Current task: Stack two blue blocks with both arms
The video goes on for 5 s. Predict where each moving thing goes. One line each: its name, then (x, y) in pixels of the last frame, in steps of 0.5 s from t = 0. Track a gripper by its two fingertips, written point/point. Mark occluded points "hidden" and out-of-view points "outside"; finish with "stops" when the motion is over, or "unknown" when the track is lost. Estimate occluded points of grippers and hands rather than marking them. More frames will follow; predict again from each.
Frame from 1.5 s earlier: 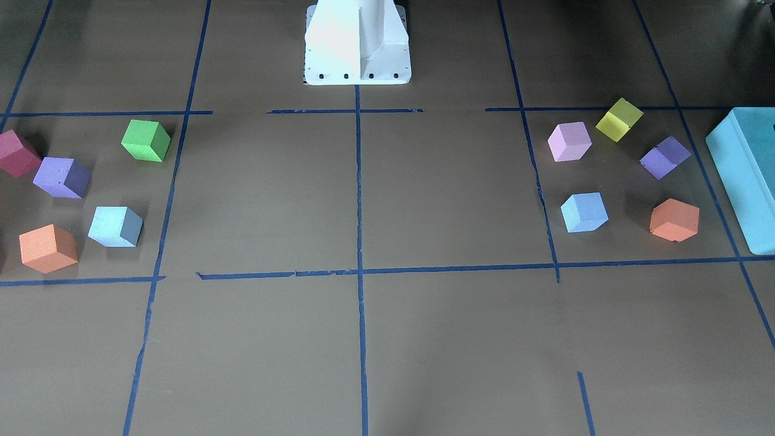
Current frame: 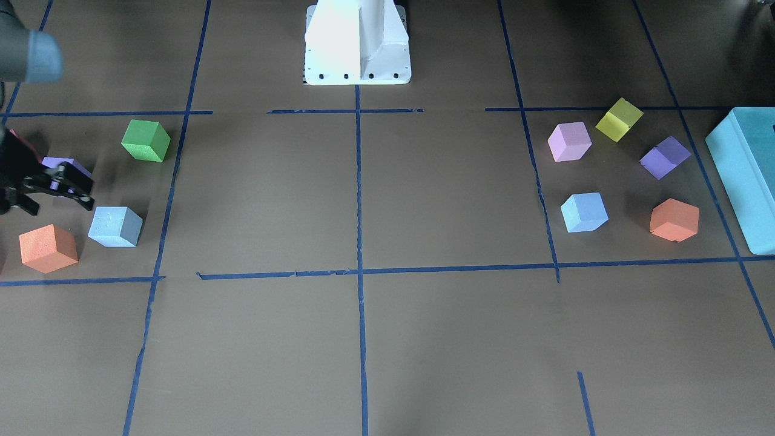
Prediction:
light blue block: (115, 226) (115, 226) (115, 226) (122, 228) (135, 232) (149, 236) (258, 229) (348, 223) (358, 220) stops
robot's right gripper: (89, 206)/(39, 211) (127, 209)/(78, 213) (136, 210)/(89, 213) (138, 213)/(91, 216) (138, 220)/(96, 222) (163, 229)/(137, 232) (277, 224)/(251, 223) (365, 218)/(341, 215) (374, 216)/(343, 212) (392, 211)/(348, 207) (343, 212)/(293, 211)

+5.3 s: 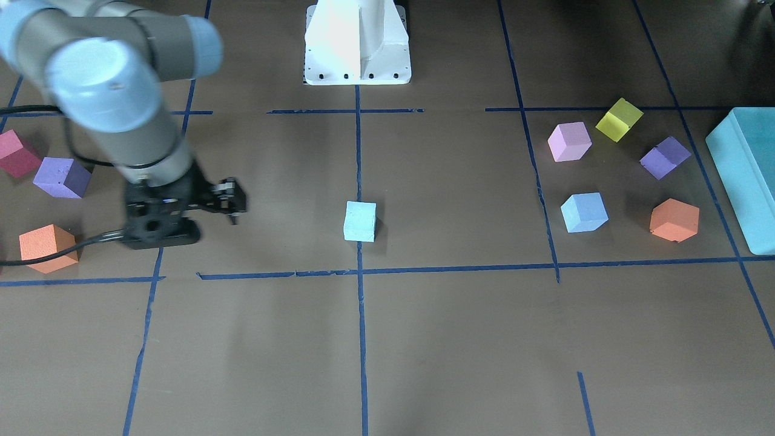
light blue block: (584, 212) (584, 212) (584, 212) (584, 212) (584, 212) (584, 212) (581, 212) (575, 212) (512, 214) (424, 217) (372, 218)
robot's left gripper: outside outside outside (731, 182)/(685, 167) (629, 199)/(587, 194) (612, 209)/(572, 209) (603, 214)/(564, 215) (590, 216)/(562, 216) (544, 217)/(519, 215) (433, 219)/(406, 214) (373, 218)/(347, 215)
robot's right gripper: (237, 219)/(181, 224) (51, 214)/outside outside outside stops

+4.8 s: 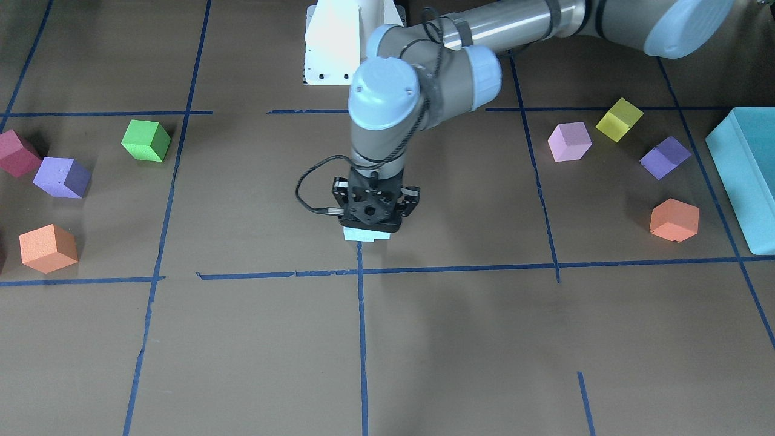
light blue block: (374, 219) (369, 215) (364, 212) stops
robot's left gripper: (387, 222)/(359, 218) (370, 217)/(344, 213) (373, 218)/(347, 214) (380, 214)/(335, 207) (386, 209)/(338, 202) (494, 212)/(445, 199) (706, 207)/(654, 187) outside outside stops

